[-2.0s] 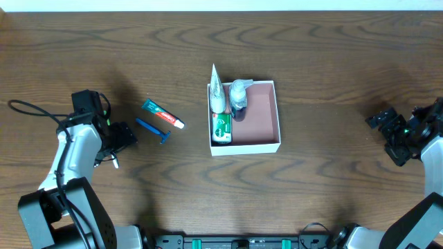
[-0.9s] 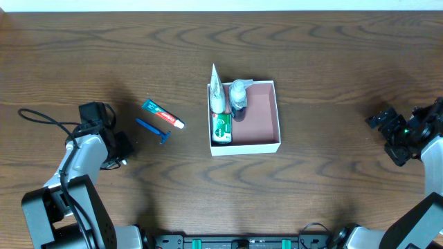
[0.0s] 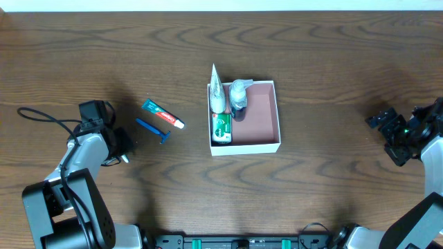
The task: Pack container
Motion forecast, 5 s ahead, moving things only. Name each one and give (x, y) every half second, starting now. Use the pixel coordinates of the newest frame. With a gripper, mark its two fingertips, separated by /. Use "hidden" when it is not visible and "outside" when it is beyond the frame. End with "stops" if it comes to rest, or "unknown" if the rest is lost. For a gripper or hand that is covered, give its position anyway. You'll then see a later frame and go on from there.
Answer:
green and white toothbrush: (113, 139) (140, 103) (177, 77) (247, 90) (263, 103) (261, 107) (258, 118) stops
robot's left gripper: (118, 149)/(119, 148) (126, 138)/(127, 137) (180, 94)/(181, 94) (248, 110)/(248, 111) (254, 122)/(255, 122) (252, 126)/(253, 126) (249, 125)/(258, 126) (244, 121)/(254, 124) (161, 108)/(177, 102) (157, 113)/(170, 105) (164, 122)/(177, 114)

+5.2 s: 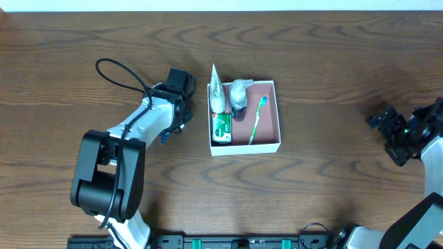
green and white toothbrush: (258, 120) (258, 120) (258, 120) (258, 120) (258, 120) (258, 120) (258, 120) (251, 120) stops
small teal and red toothpaste tube: (163, 113) hidden hidden hidden hidden (231, 85) (270, 106) (261, 122) hidden (259, 124) (259, 124)
robot's left gripper: (165, 124)/(177, 116) (169, 124)/(181, 116) (171, 121)/(182, 114) (173, 119)/(176, 117) (169, 87)/(174, 85) (237, 108)/(242, 109) (268, 126)/(273, 127) (265, 128)/(274, 131) (262, 123)/(274, 127) (204, 108)/(220, 108) (147, 119)/(161, 109)

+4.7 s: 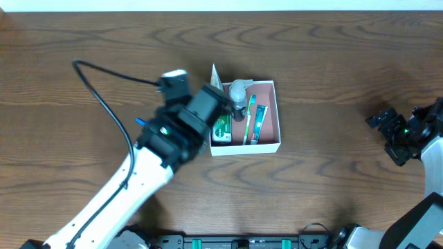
blue disposable razor: (153, 129) (153, 129) hidden hidden (153, 129) (153, 129) hidden hidden hidden (216, 94) (252, 106)
robot's left gripper: (167, 108)/(185, 102) (150, 126)/(162, 116) (156, 136)/(167, 126) (155, 141)/(165, 131) (154, 138)/(164, 128) (155, 137)/(165, 127) (155, 140)/(166, 130) (161, 133)/(162, 132) (162, 107)/(163, 106) (228, 111)/(228, 111) (259, 123)/(260, 123)

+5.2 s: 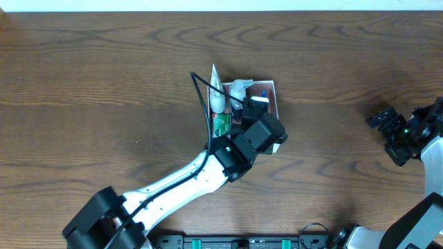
robot's left gripper: (259, 125)/(260, 125) (258, 125)/(270, 127) (265, 132)/(280, 137) (239, 126)/(276, 144) (190, 154)/(224, 179) (187, 158)/(223, 172) (157, 140)/(190, 141) (121, 134)/(159, 135) (123, 137)/(159, 138) stops

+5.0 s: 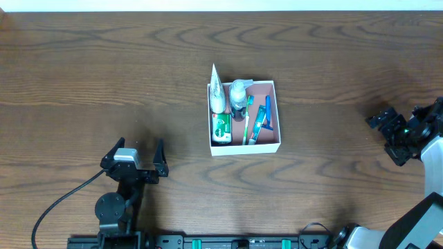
robot's right gripper: (369, 120)/(386, 147) (346, 115)/(368, 136) (311, 152)/(343, 158) (317, 138)/(359, 128) (318, 139)/(359, 130) (318, 143)/(357, 135) stops

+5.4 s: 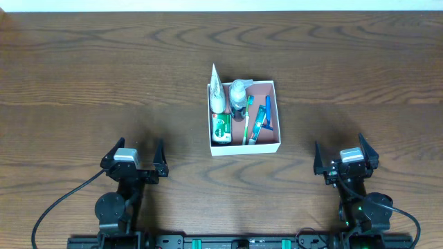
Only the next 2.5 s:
robot's right gripper: (318, 143)/(358, 135) (321, 141)/(360, 136) (329, 138)/(366, 139) stops

